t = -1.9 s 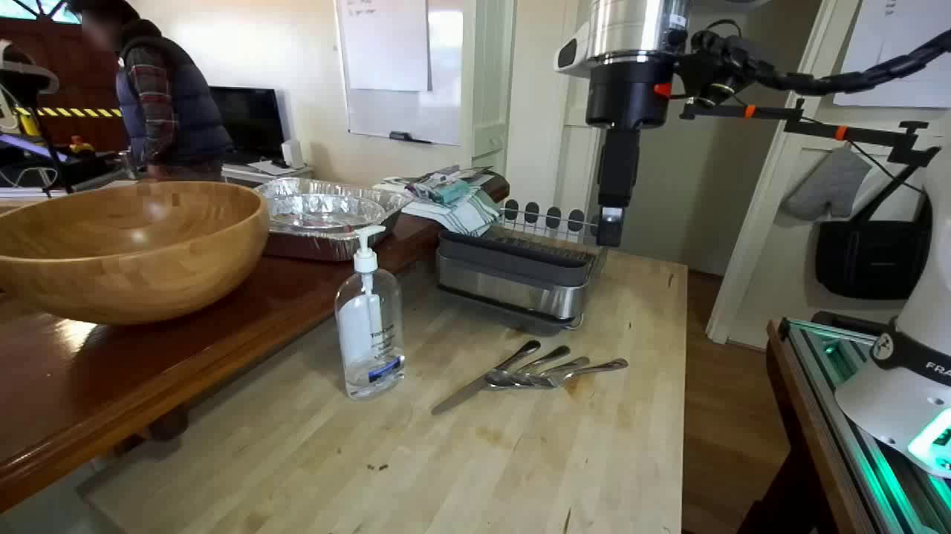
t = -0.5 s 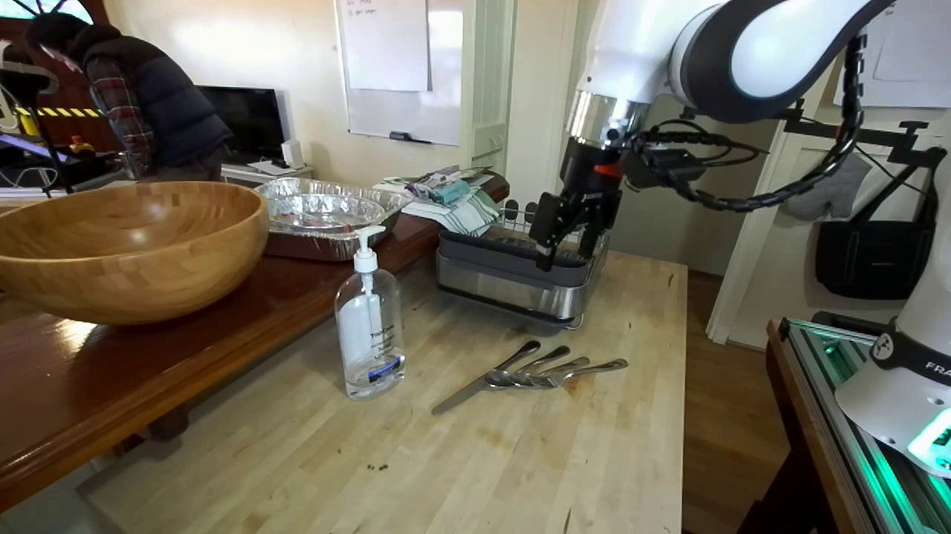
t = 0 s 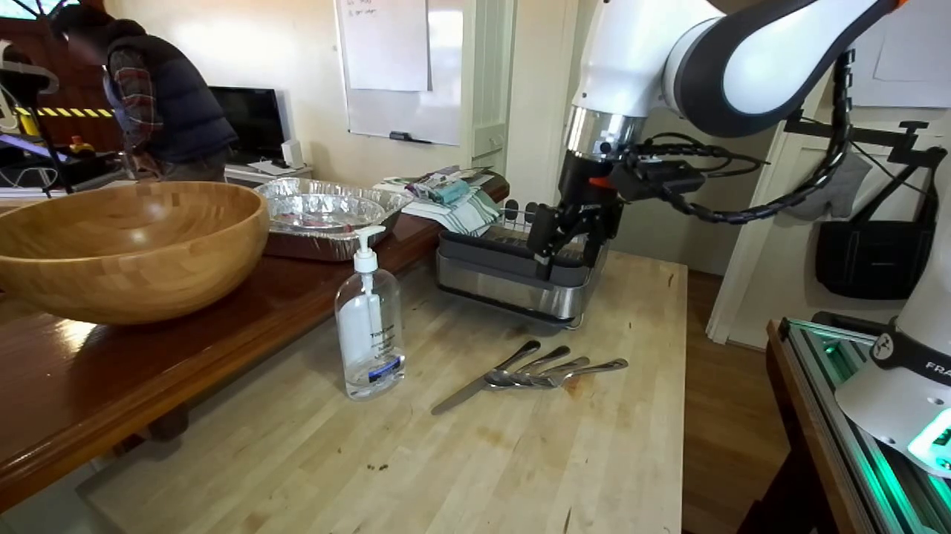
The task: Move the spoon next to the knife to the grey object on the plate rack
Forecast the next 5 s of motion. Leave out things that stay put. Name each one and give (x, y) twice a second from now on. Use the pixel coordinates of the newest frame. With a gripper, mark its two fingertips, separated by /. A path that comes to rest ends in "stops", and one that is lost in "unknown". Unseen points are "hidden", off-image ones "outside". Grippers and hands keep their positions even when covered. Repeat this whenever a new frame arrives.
gripper: (585, 265)/(544, 278) (576, 288)/(528, 293) (563, 323)/(513, 321) (562, 348)/(513, 342) (563, 357)/(514, 348) (561, 362)/(515, 353) (549, 364)/(518, 358) (542, 365)/(521, 360) (530, 363)/(530, 363) (539, 366)/(522, 362) (542, 368)/(519, 362)

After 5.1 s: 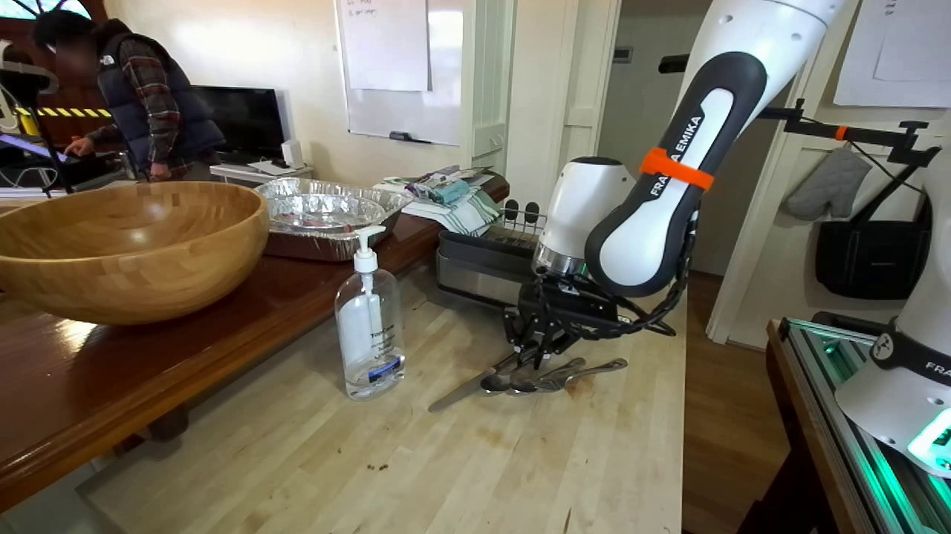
gripper: (535, 366)/(520, 362) (527, 364)/(524, 363) (544, 369)/(513, 363) (558, 375)/(509, 367) (558, 374)/(509, 366) (554, 370)/(506, 361) (560, 372)/(511, 367) (565, 372)/(515, 369) (566, 370)/(517, 368) (560, 367)/(511, 363) (552, 367)/(512, 364)

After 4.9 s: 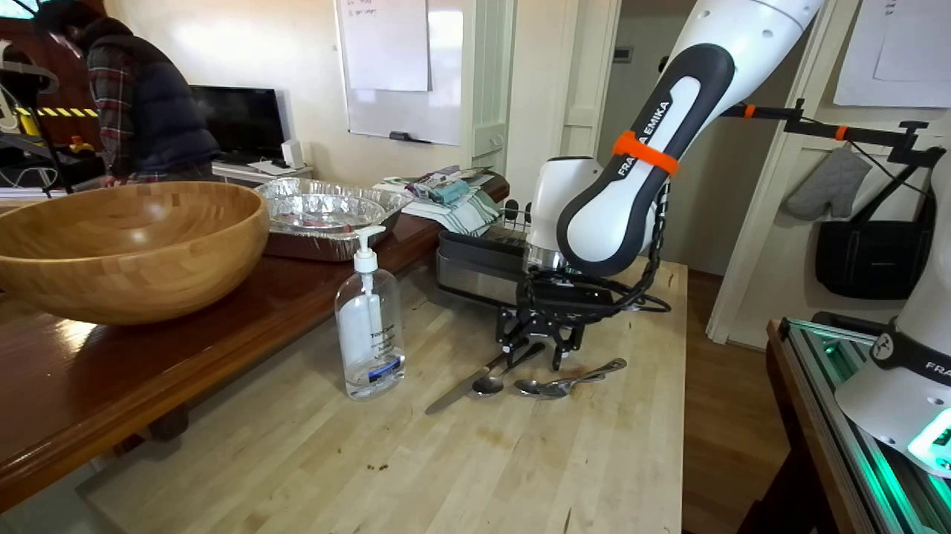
gripper: (554, 367)/(511, 363) (533, 366)/(518, 365) (526, 365)/(523, 365) (523, 368)/(520, 367) (510, 369)/(507, 369) (525, 366)/(497, 364) (540, 361)/(491, 356) (542, 365)/(495, 362) (544, 370)/(501, 368) (534, 371)/(507, 370) (519, 369)/(512, 369)

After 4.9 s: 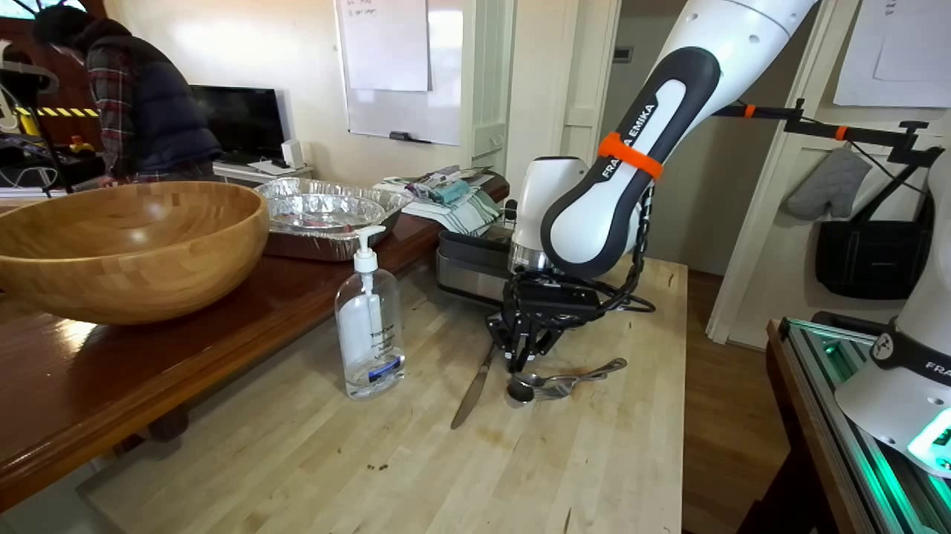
silver spoon: (519, 374) (518, 374) (516, 374) (505, 364) (495, 354) (488, 331) (490, 296) (494, 257) (499, 218) (507, 206) (505, 200)
gripper: (519, 369)/(512, 369) (519, 369)/(512, 369) (515, 369)/(509, 369) (507, 363)/(500, 362) (495, 350)/(488, 350) (484, 325)/(477, 324) (488, 291)/(481, 290) (496, 248)/(490, 246) (502, 210)/(496, 209) (509, 197)/(503, 195) (507, 190)/(502, 189)

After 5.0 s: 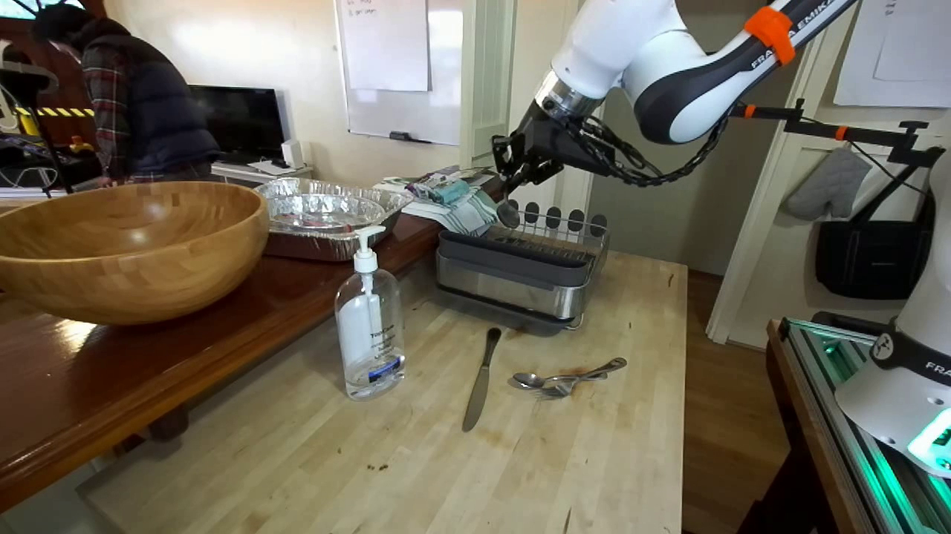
silver spoon: (505, 200) (500, 201) (495, 202) (490, 204) (486, 206) (485, 211) (491, 221) (502, 232) (506, 238) stops
gripper: (507, 190)/(502, 189) (508, 191)/(502, 190) (500, 192)/(494, 192) (494, 193)/(488, 193) (489, 195)/(484, 195) (489, 199)/(483, 200) (495, 206)/(489, 206) (507, 215)/(501, 216) (512, 218)/(506, 220) stops

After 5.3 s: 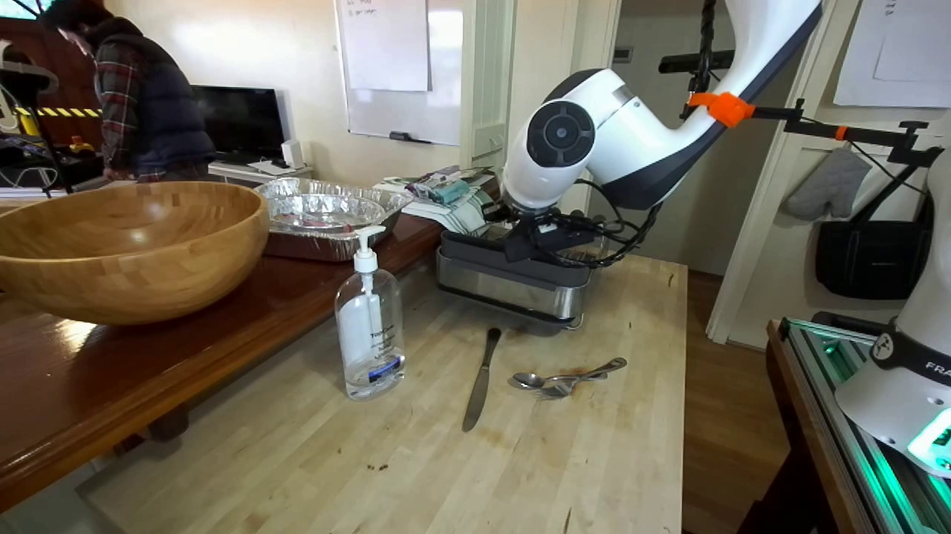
gripper: (513, 215)/(507, 217) (513, 226)/(507, 227) (512, 232)/(506, 233) (511, 235)/(505, 237) (510, 238)/(505, 240) (510, 238)/(505, 240) (510, 241)/(505, 242) (519, 239)/(496, 246) (528, 227)/(486, 240) (525, 208)/(481, 218) (536, 196)/(489, 203)

